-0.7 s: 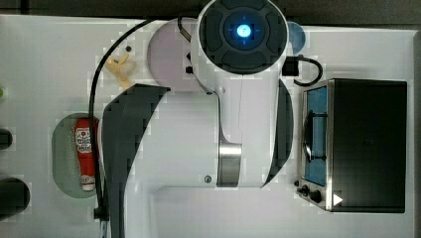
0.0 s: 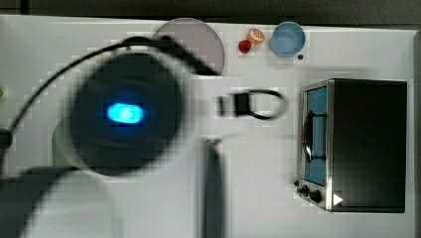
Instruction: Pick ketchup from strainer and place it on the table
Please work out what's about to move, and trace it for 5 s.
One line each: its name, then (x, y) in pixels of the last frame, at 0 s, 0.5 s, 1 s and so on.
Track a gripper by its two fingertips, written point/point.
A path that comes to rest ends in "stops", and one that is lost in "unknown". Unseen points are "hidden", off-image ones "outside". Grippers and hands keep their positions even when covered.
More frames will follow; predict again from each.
red ketchup bottle: hidden hidden (87, 151) (87, 151) (87, 151) (86, 151) (79, 146) (63, 138) hidden hidden hidden
gripper: (205, 130)/(164, 99) (99, 138)/(58, 128) (56, 164)/(18, 166) (82, 154)/(50, 157) (98, 156)/(70, 158) (98, 156)/(78, 157) (95, 155)/(75, 155) (62, 145)/(36, 141) (84, 128)/(58, 124) (188, 94)/(167, 83) (257, 100)/(237, 90)

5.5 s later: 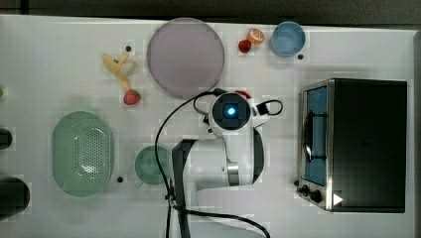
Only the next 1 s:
red ketchup bottle: (228, 117) hidden (217, 124)
gripper: (239, 134)/(220, 126) (230, 141)/(205, 131) (237, 135)/(210, 124)

